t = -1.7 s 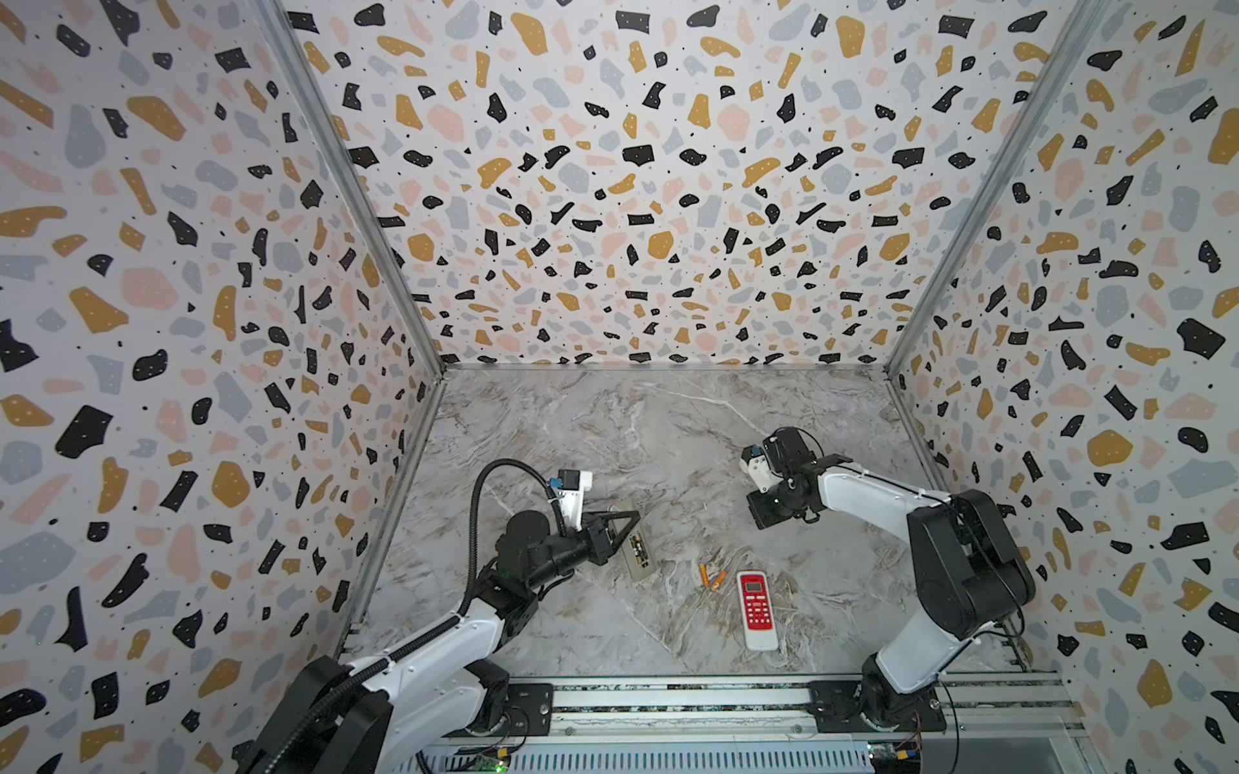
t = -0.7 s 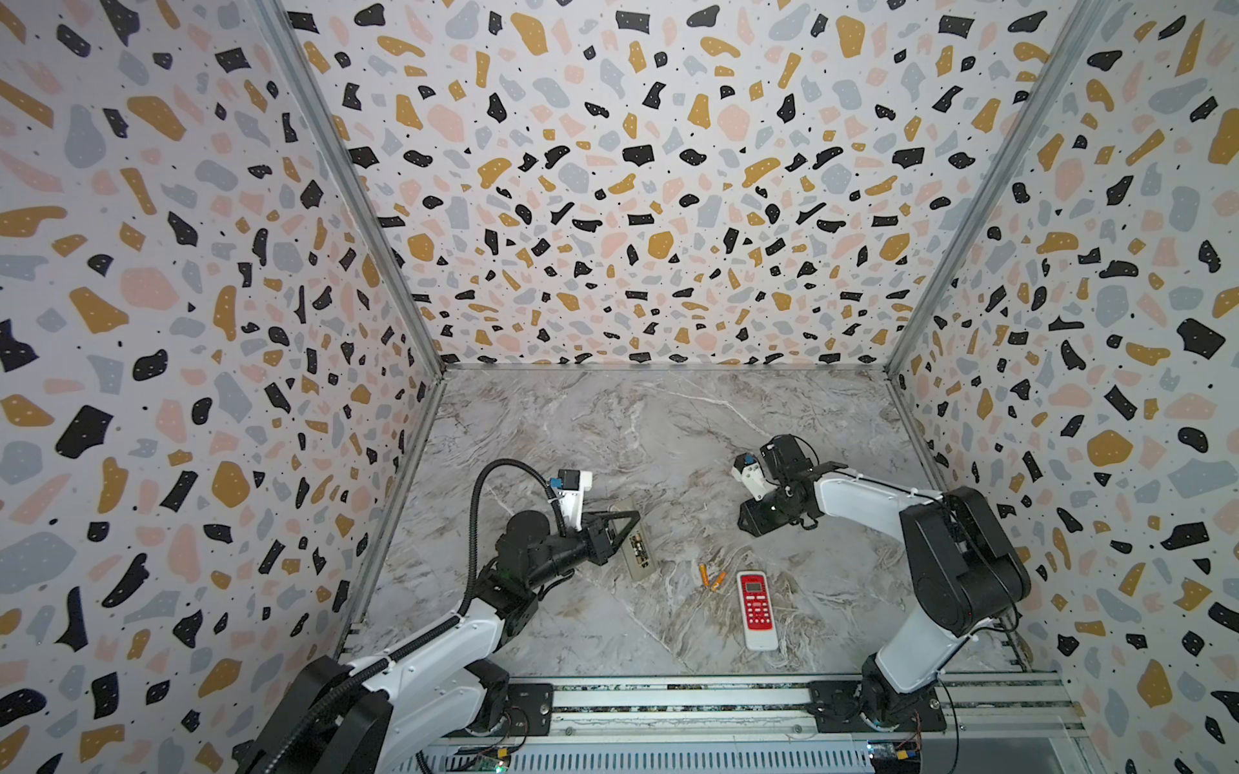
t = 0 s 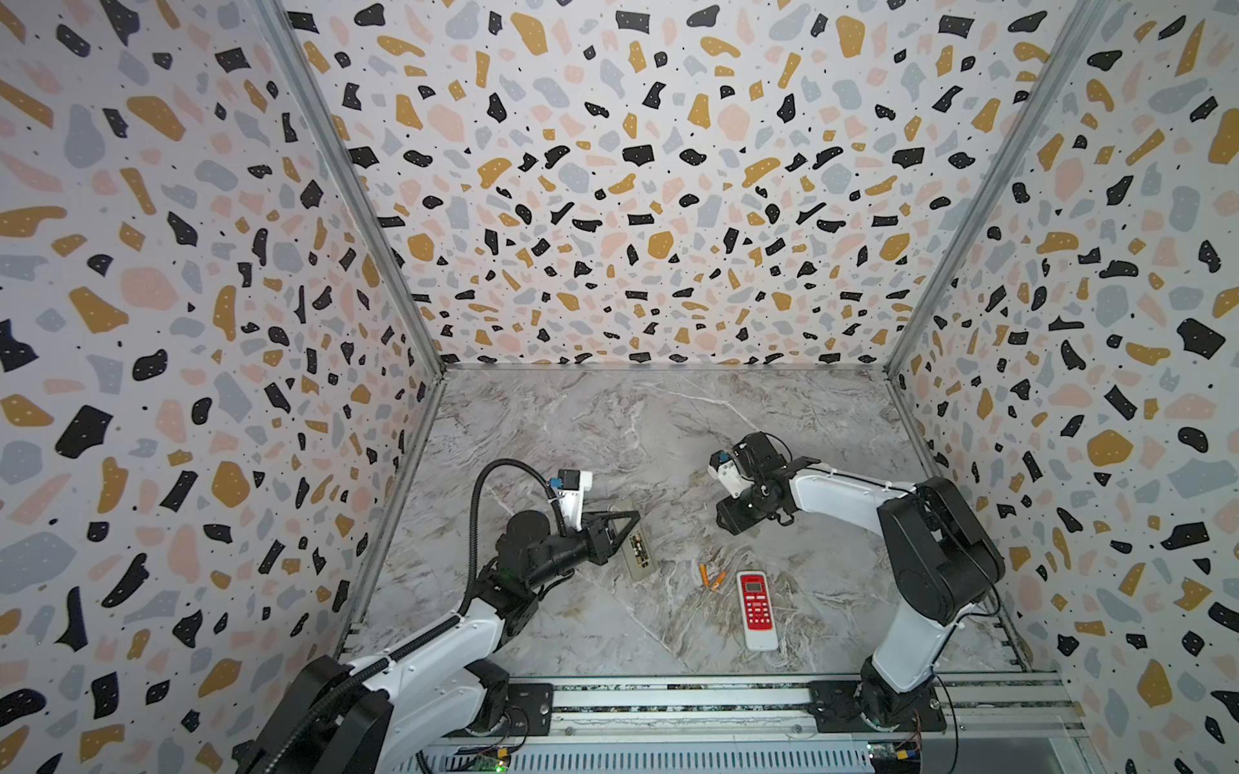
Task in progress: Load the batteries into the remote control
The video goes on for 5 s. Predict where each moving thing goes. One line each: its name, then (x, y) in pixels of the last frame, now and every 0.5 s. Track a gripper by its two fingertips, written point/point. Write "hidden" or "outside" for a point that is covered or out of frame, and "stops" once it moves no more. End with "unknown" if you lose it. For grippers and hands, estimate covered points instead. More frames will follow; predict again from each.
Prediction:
robot's right gripper: (717, 525)/(735, 514) (707, 552)/(722, 541) (720, 552)/(741, 541) (720, 545)/(757, 531) (730, 555)/(762, 543) (739, 557)/(758, 551) (743, 553)/(754, 548) (736, 548)/(751, 541) (738, 547)/(748, 543) (722, 541)/(732, 534) (666, 530)/(674, 520)

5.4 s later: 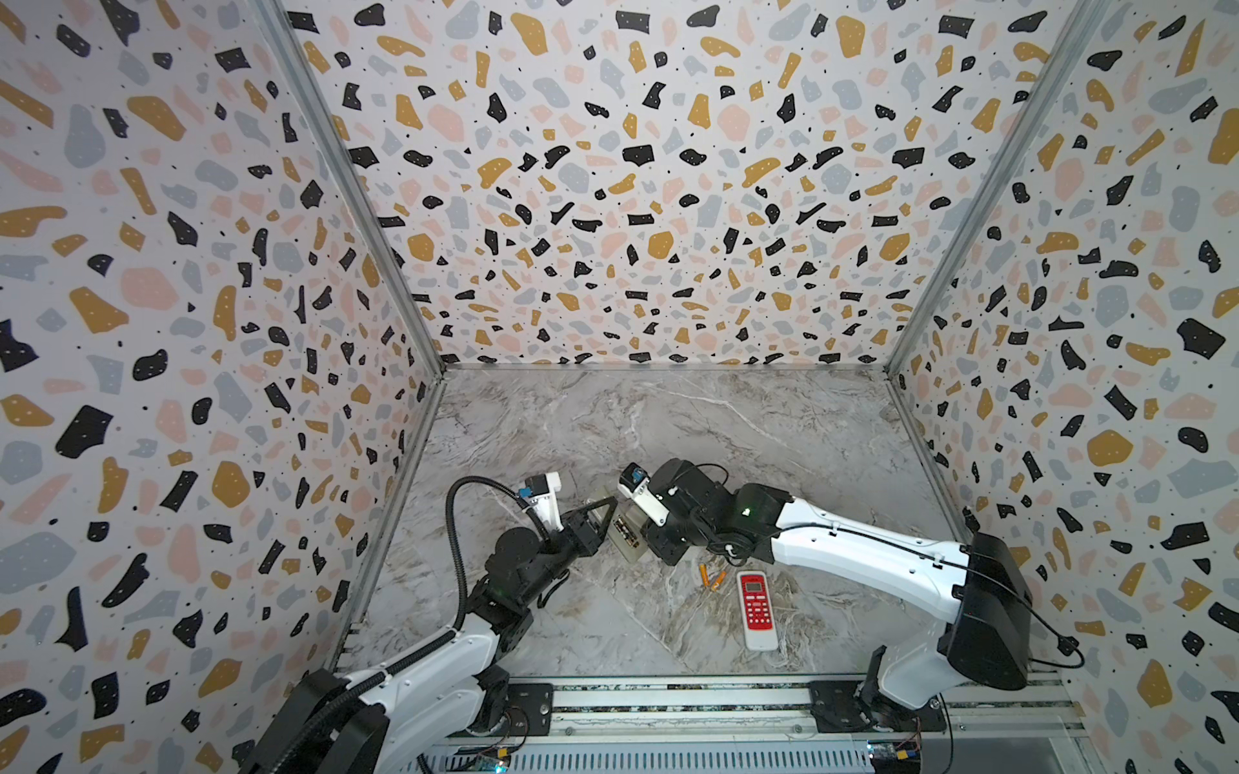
robot's right gripper: (643, 532)/(651, 521) (632, 538)/(641, 528) (628, 541)/(636, 531) (624, 542)/(633, 532) (623, 542)/(632, 532) (623, 541)/(632, 530) (618, 545)/(636, 523) (626, 540)/(650, 512) stops

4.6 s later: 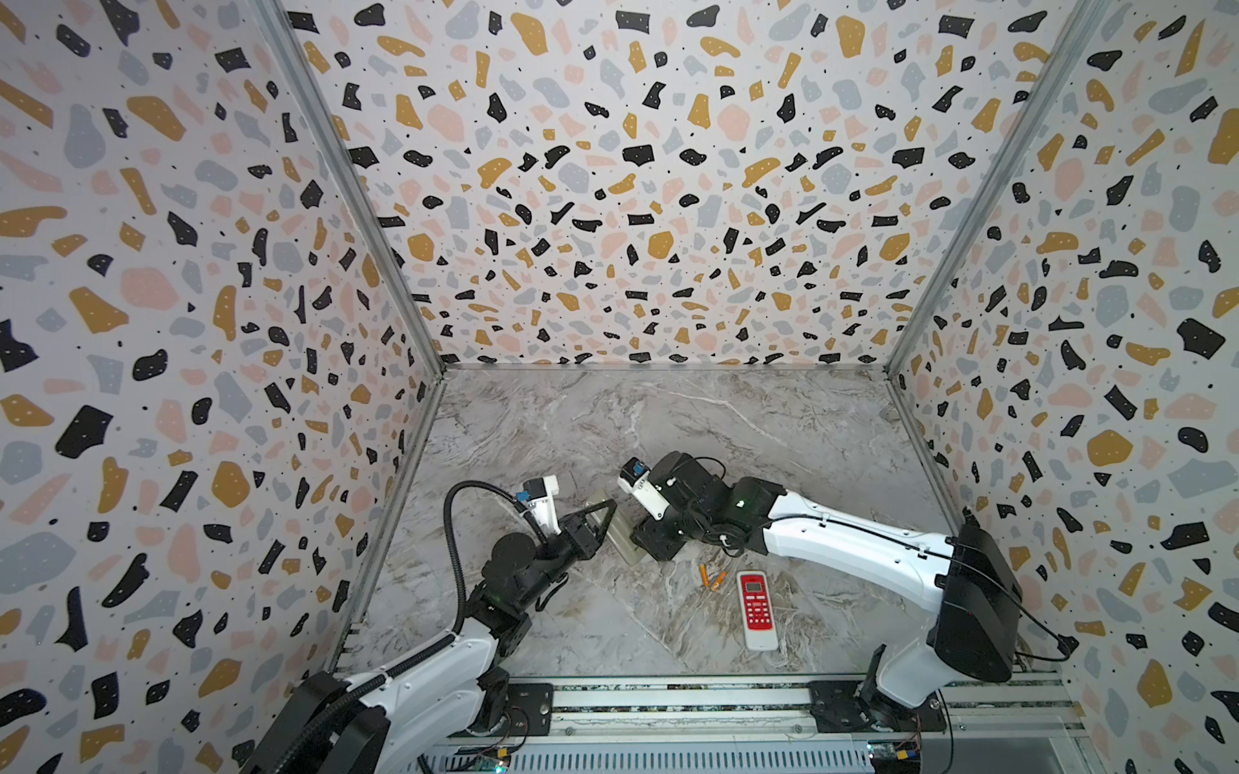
small white remote control: (618, 534) (619, 536) (626, 529) (626, 528) (629, 525) (646, 498) (654, 512) (658, 516) (655, 502) (609, 509) (594, 544)
robot's left gripper: (611, 507)/(615, 506) (610, 508)/(614, 507) (613, 504)/(617, 502) (612, 503)/(616, 502) (612, 503)/(616, 501) (623, 491)/(641, 503) (656, 494)/(661, 528) (672, 511)/(675, 534) (666, 491)/(678, 505) (604, 475)/(626, 476) (590, 522)/(612, 524)
robot's right gripper: (633, 537)/(652, 517) (626, 538)/(651, 510) (617, 547)/(649, 510) (615, 551)/(644, 518) (621, 545)/(638, 525) (647, 524)/(660, 505) (659, 549)/(657, 523) (666, 554)/(659, 528) (670, 543)/(669, 503) (719, 500)/(752, 480) (733, 515)/(775, 499)

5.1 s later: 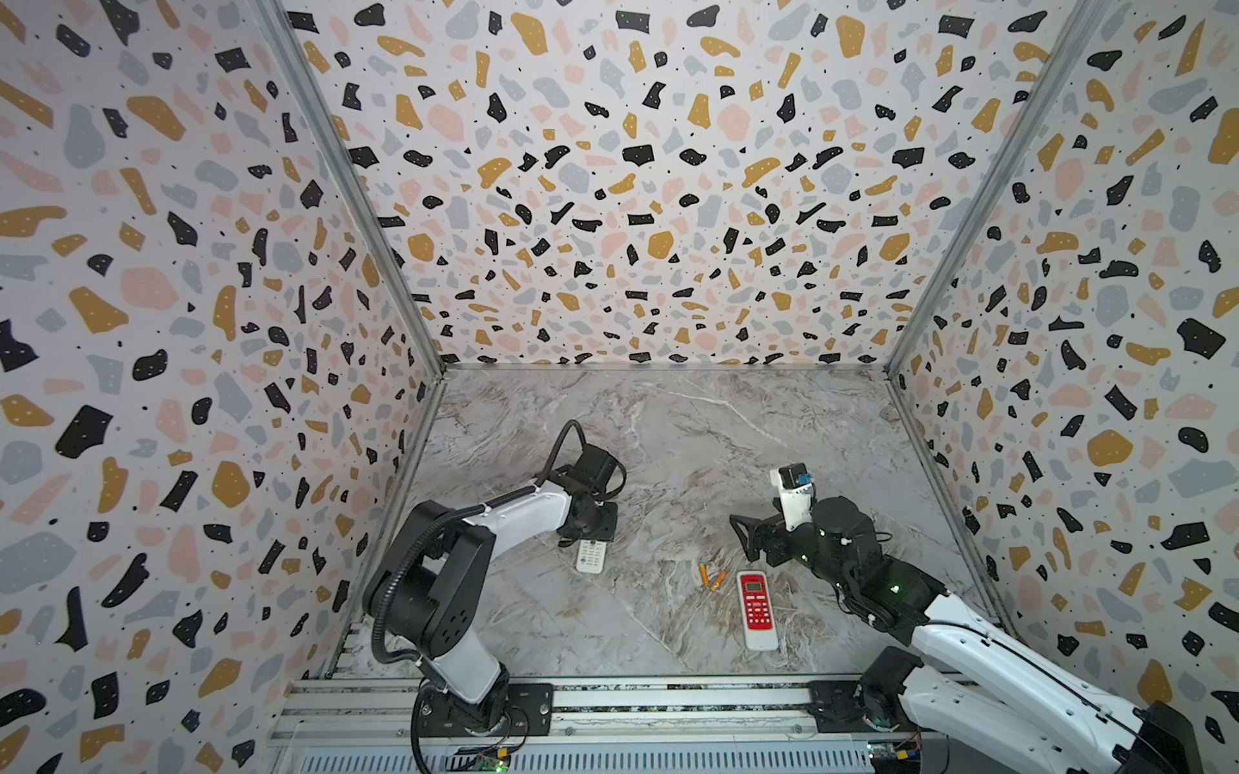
red and white remote control: (757, 610) (757, 610) (757, 610) (757, 610) (757, 610) (757, 610) (757, 610) (743, 592) (699, 521) (677, 515) (670, 511)
robot's left gripper: (588, 524)/(610, 526) (579, 520)/(614, 520) (576, 489)/(621, 488) (609, 487)/(649, 492) (611, 482)/(651, 488) (611, 482)/(650, 488) (611, 485)/(650, 490) (632, 487)/(667, 497) (662, 480)/(683, 504) (681, 491)/(694, 517) (687, 495)/(694, 510)
robot's right gripper: (733, 517)/(774, 501) (742, 530)/(787, 516) (737, 550)/(785, 538) (731, 602)/(780, 592) (735, 623)/(778, 615) (742, 618)/(769, 614) (741, 617)/(769, 612) (732, 600)/(759, 593) (687, 532)/(703, 517) (674, 530)/(680, 508) (670, 529)/(675, 506)

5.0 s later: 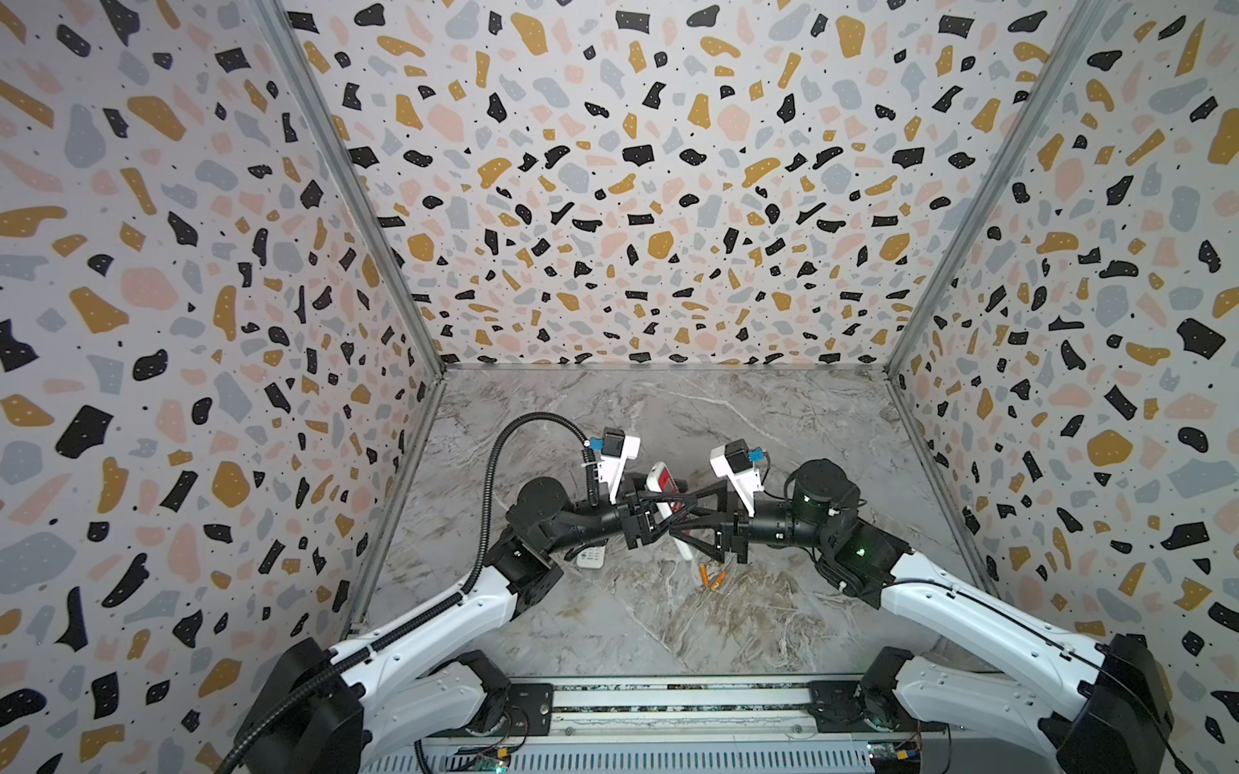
red and white remote control: (670, 511) (656, 500) (643, 502) (645, 503) (648, 501) (666, 506) (685, 489) (670, 503) (667, 501) (665, 501) (649, 499)
white battery cover: hidden hidden hidden hidden hidden hidden (703, 509) (687, 525) (686, 524) (683, 524) (670, 514)
robot's left gripper: (687, 494)/(694, 509) (668, 484)/(675, 482) (658, 482)/(661, 480) (656, 484)/(659, 481) (653, 481)/(656, 478) (644, 478)/(663, 464) (649, 468)/(671, 476) (664, 479)/(680, 497) (670, 485)/(674, 491) (663, 479)/(666, 481) (640, 478)/(643, 477)
robot's right gripper: (670, 529)/(676, 504) (643, 535)/(675, 497) (647, 543)/(675, 512) (650, 531)/(659, 519) (651, 525)/(658, 517) (671, 522)/(678, 514) (711, 500)/(717, 493) (689, 522)/(692, 515) (690, 524)/(691, 517) (697, 515)/(703, 496) (700, 526)/(714, 521)

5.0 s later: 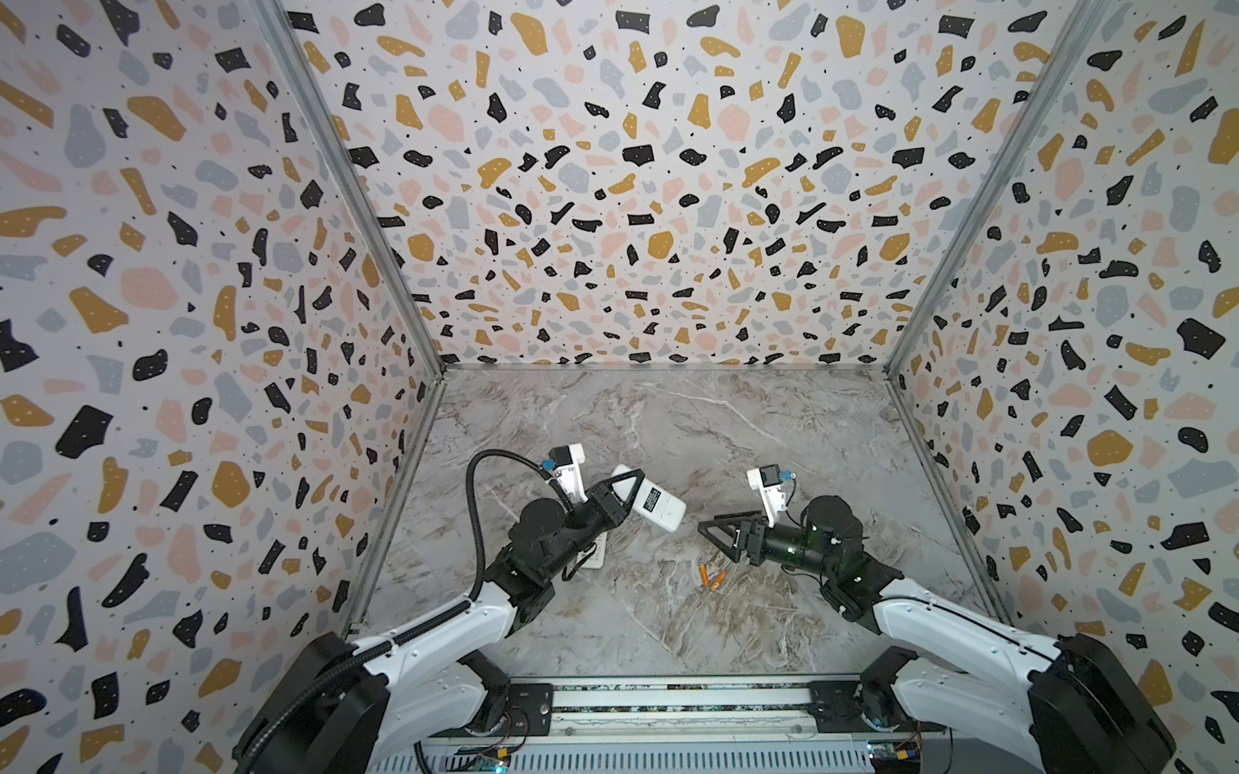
white battery cover: (670, 515) (676, 511) (677, 514) (677, 513) (676, 511) (678, 513) (679, 515) (683, 521) (688, 530) (705, 551) hidden
robot's right gripper: (700, 525)/(714, 520) (691, 516)/(703, 514) (681, 510)/(690, 511) (677, 503)/(679, 504) (679, 503)/(683, 503) (679, 506)/(684, 506) (679, 510)/(685, 509) (683, 511)/(687, 510) (688, 516)/(699, 516) (698, 523)/(713, 524) (687, 532)/(709, 524)

